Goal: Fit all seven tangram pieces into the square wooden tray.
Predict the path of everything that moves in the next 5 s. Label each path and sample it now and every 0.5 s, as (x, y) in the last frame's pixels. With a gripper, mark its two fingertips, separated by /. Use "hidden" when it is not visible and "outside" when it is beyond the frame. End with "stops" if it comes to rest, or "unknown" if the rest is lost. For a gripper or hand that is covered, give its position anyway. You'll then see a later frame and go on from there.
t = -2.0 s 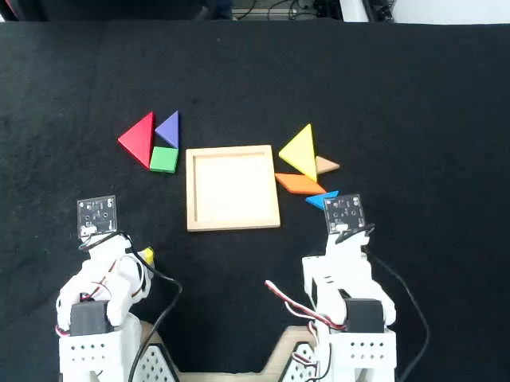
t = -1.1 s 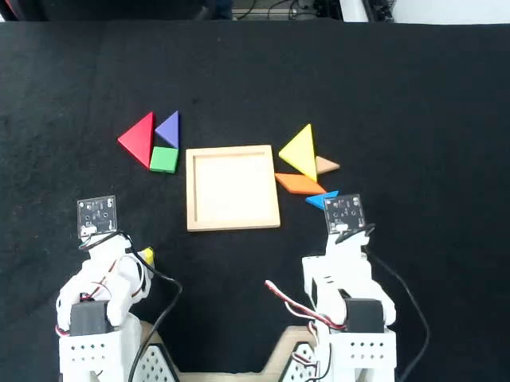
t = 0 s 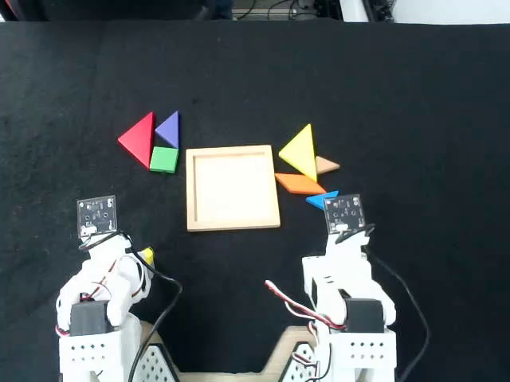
left gripper: (137, 258)/(150, 251) (136, 255)/(149, 248) (133, 236)/(146, 230) (153, 229)/(165, 226) (130, 224)/(143, 219) (122, 223)/(135, 217) stops
right gripper: (324, 259)/(331, 259) (324, 259)/(331, 259) (324, 259)/(331, 259) (324, 259)/(331, 259) (324, 257)/(331, 256) (323, 242)/(330, 241) (322, 218)/(329, 217) (326, 196)/(332, 195) (338, 177)/(344, 177) (346, 158)/(353, 158) (340, 143)/(346, 142)

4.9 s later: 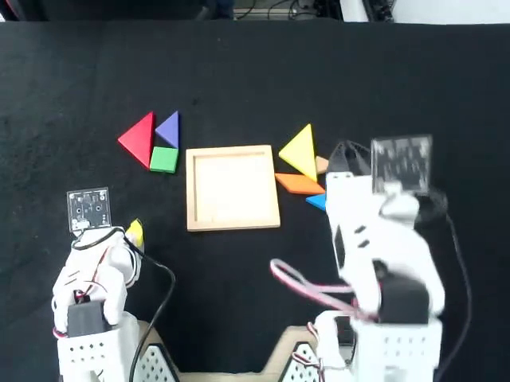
left gripper: (124, 224)/(137, 220) (123, 221)/(135, 217) (130, 205)/(142, 201) (136, 194)/(149, 191) (143, 197)/(155, 193) (154, 199)/(167, 197) (163, 199)/(175, 197) stops
right gripper: (342, 142)/(348, 142) (332, 143)/(339, 142) (331, 150)/(338, 148) (330, 156)/(336, 154) (320, 156)/(327, 154) (304, 144)/(312, 142) (306, 148)/(317, 146) (297, 151)/(322, 146) (294, 152)/(326, 146) (295, 152)/(331, 146) (286, 158)/(324, 150)

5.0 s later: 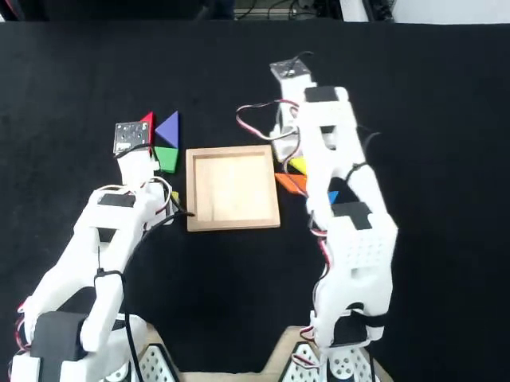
large yellow triangle: (301, 153) (301, 153) (290, 151) (283, 140) stops
right gripper: (286, 158)/(324, 150) (282, 161)/(319, 151) (278, 163)/(309, 149) (295, 160)/(315, 151) (303, 153)/(321, 148) (320, 156)/(337, 152) (335, 159)/(353, 158) (333, 156)/(353, 154) (309, 139)/(331, 130) (287, 139)/(310, 120) (278, 149)/(300, 121)

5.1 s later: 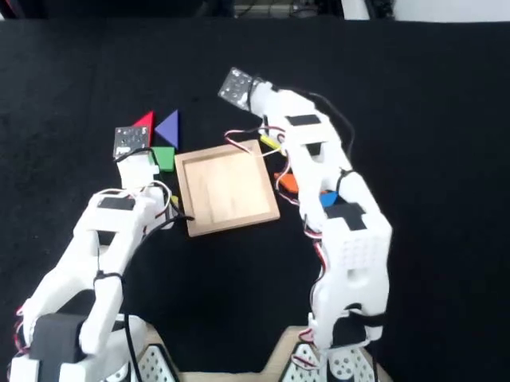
large yellow triangle: (282, 137) hidden hidden (312, 148) (312, 148) (312, 148) (312, 148) hidden hidden (292, 145) (288, 143)
right gripper: (277, 151)/(299, 122) (281, 156)/(302, 126) (285, 160)/(304, 131) (318, 143)/(342, 121) (313, 156)/(338, 135) (307, 165)/(333, 147) (303, 164)/(330, 146) (302, 165)/(326, 147) (301, 167)/(321, 149) (305, 164)/(316, 154) (308, 154)/(321, 144)

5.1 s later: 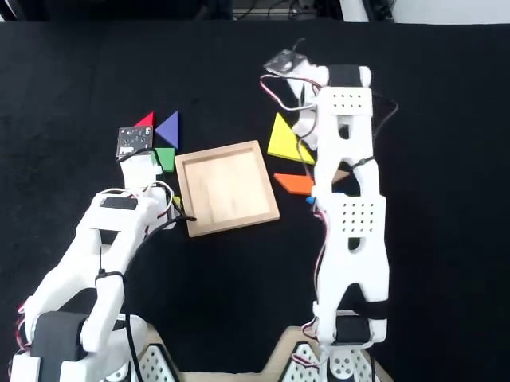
large yellow triangle: (287, 142) (287, 142) (299, 151) (315, 162) (325, 169) (328, 171) (331, 173) (331, 173) (329, 172) (324, 169) (324, 169)
small tan triangle: (333, 175) (333, 175) (338, 177) (344, 179) (347, 181) hidden hidden (351, 181) stops
right gripper: (308, 152)/(322, 142) (282, 155)/(302, 141) (291, 155)/(309, 143) (309, 156)/(324, 145) (321, 156)/(335, 147) (325, 156)/(342, 149) (330, 157)/(351, 152) (339, 156)/(362, 156) (330, 155)/(352, 154) (306, 155)/(329, 150) (307, 156)/(335, 152)

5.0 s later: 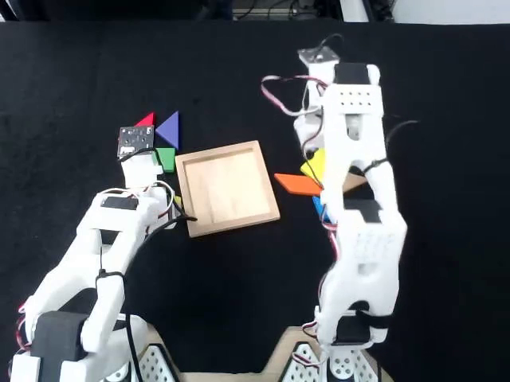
large yellow triangle: (324, 169) (324, 169) (324, 169) (324, 169) (325, 169) (325, 169) (324, 169) (323, 167) (323, 165) (312, 164) (274, 175)
left gripper: (166, 201)/(178, 201) (166, 201)/(178, 201) (166, 201)/(178, 201) (166, 201)/(178, 201) (166, 201)/(178, 201) (166, 201)/(178, 201) (166, 201)/(178, 201) (166, 201)/(178, 201) (166, 201)/(178, 201) (160, 200)/(173, 199) (139, 197)/(151, 192)
right gripper: (307, 156)/(335, 152) (303, 169)/(334, 163) (301, 167)/(333, 162) (298, 165)/(332, 162) (300, 166)/(332, 163) (300, 166)/(332, 163) (302, 164)/(332, 162) (303, 163)/(333, 161) (302, 161)/(332, 159) (291, 160)/(322, 157) (249, 174)/(280, 165)

